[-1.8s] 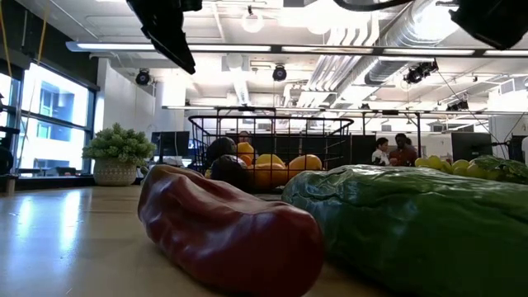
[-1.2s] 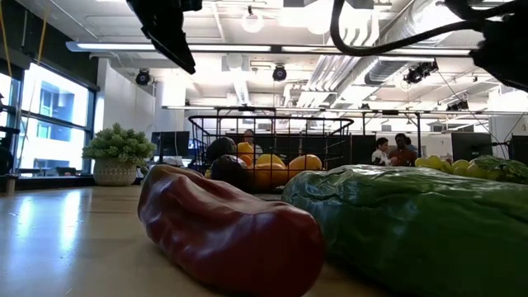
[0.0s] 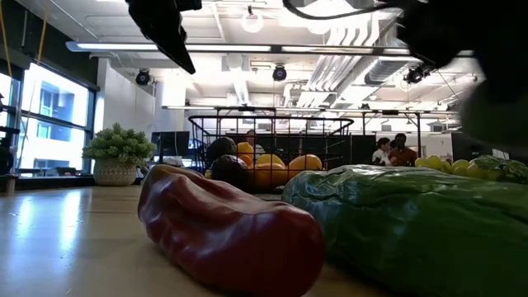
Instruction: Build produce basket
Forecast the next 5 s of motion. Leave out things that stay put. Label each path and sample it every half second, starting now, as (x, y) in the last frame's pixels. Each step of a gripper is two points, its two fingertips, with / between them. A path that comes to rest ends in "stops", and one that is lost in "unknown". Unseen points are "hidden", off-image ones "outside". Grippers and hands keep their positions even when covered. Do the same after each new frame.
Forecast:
green lime: (497, 116) (348, 85) (290, 84) (285, 90) (276, 116) (270, 134) (269, 154) (269, 158) stops
robot's left gripper: (194, 73)/(193, 70) (194, 74)/(194, 71) (203, 70)/(211, 64) (199, 71)/(211, 65) (197, 71)/(210, 66) (198, 71)/(210, 65) (198, 71)/(210, 65) (195, 73)/(207, 68) (190, 70)/(199, 69) (167, 76)/(172, 76) (164, 82)/(168, 79)
robot's right gripper: (504, 106)/outside (338, 75)/(352, 88) (288, 76)/(295, 86) (285, 84)/(291, 91) (274, 112)/(277, 115) (268, 135)/(273, 136) (268, 134)/(276, 136) (270, 125)/(280, 129) (270, 109)/(283, 117) (271, 88)/(287, 96) (287, 91)/(306, 96)

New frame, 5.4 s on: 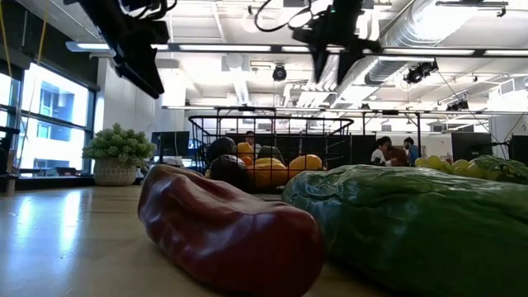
robot's left gripper: (158, 96)/(163, 93) (168, 98)/(174, 95) (186, 71)/(197, 68) (181, 60)/(195, 60) (183, 60)/(196, 60) (183, 68)/(195, 67) (182, 74)/(194, 72) stops
robot's right gripper: (318, 83)/(336, 84) (355, 83)/(371, 79) (371, 92)/(383, 87) (393, 82)/(406, 77) (399, 93)/(418, 92) (406, 119)/(429, 120) (398, 152)/(421, 156) (404, 176)/(428, 177) (409, 189)/(420, 189) (376, 148)/(386, 149) (340, 99)/(348, 102)

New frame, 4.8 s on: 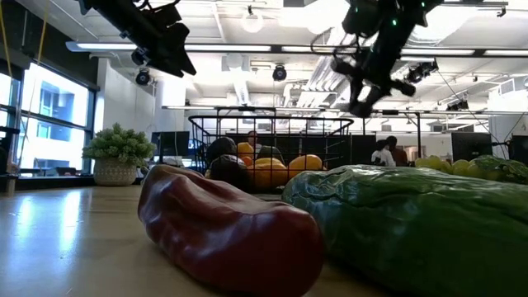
dark purple round fruit: (360, 109) (330, 97) (313, 100) (314, 129) (305, 148) (286, 153) stops
robot's left gripper: (182, 73)/(194, 72) (182, 73)/(194, 72) (182, 73)/(194, 72) (183, 73)/(194, 72) (185, 73)/(195, 72) (198, 69)/(203, 62) (210, 47)/(201, 36) (212, 18)/outside outside outside (229, 58)/(169, 36)
robot's right gripper: (350, 112)/(359, 115) (318, 83)/(326, 88) (293, 101)/(300, 106) (295, 134)/(303, 138) (294, 136)/(315, 145) (284, 108)/(304, 118) (277, 87)/(298, 98) (287, 64)/(308, 75) (291, 57)/(312, 69) stops

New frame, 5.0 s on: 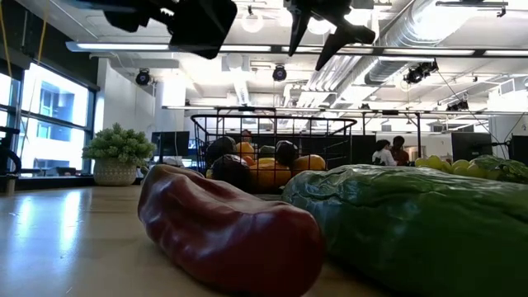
long dark red pepper: (230, 231) (230, 231) (230, 231) (235, 229) (248, 219) (217, 207) (194, 156) (228, 89) (242, 81) (250, 68) (260, 69)
robot's left gripper: (229, 58)/(169, 36) (223, 129)/(150, 123) (239, 169)/(169, 178) (234, 201)/(167, 217) (211, 208)/(184, 213) (180, 206)/(164, 207) (171, 152)/(160, 152) (210, 87)/(207, 87) (222, 86)/(223, 87) (235, 72)/(238, 70) (250, 68)/(253, 64)
robot's right gripper: (292, 57)/(315, 69) (293, 58)/(317, 70) (293, 56)/(317, 68) (295, 52)/(319, 64) (295, 51)/(319, 64) (307, 56)/(331, 67) (311, 60)/(334, 68) (317, 62)/(337, 69) (317, 63)/(342, 70) (317, 59)/(345, 68) (316, 58)/(345, 67)

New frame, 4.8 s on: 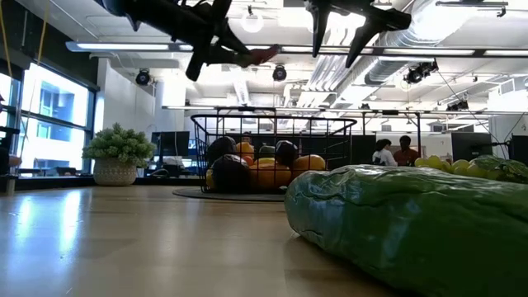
long dark red pepper: (254, 56) (269, 88) (280, 103) (289, 140) (320, 157) stops
small bright red pepper: hidden hidden hidden hidden hidden hidden hidden hidden hidden (306, 101) (299, 92)
robot's left gripper: (245, 59)/(248, 55) (257, 89)/(261, 85) (267, 104)/(272, 97) (268, 108)/(276, 98) (259, 88)/(266, 78) (229, 56)/(233, 48) (201, 41)/(205, 37) (195, 41)/(199, 37) (195, 41)/(199, 37) (195, 41)/(198, 38) (193, 44)/(196, 42)
robot's right gripper: (316, 58)/(345, 67) (317, 58)/(345, 67) (317, 58)/(346, 67) (318, 54)/(347, 64) (318, 35)/(350, 51) (323, 66)/(361, 78) (341, 125)/(383, 127) (355, 193)/(398, 184) (365, 208)/(379, 205) (328, 149)/(335, 150) (289, 82)/(295, 85)

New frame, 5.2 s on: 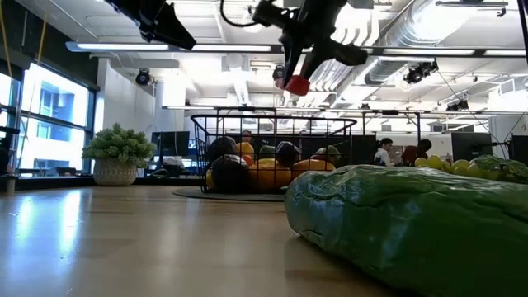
small bright red pepper: (295, 85) (298, 108) (301, 131) (304, 153) stops
robot's left gripper: (191, 47)/(195, 45) (189, 51)/(192, 49) (186, 52)/(190, 51) (184, 55)/(189, 53) (167, 76)/(173, 70) (121, 93)/(128, 79) (65, 95)/(73, 75) outside outside outside outside
robot's right gripper: (288, 88)/(293, 90) (294, 109)/(299, 111) (298, 133)/(303, 134) (292, 128)/(308, 132) (285, 102)/(300, 108) (290, 79)/(303, 83) (295, 80)/(305, 83) (297, 81)/(305, 84) stops

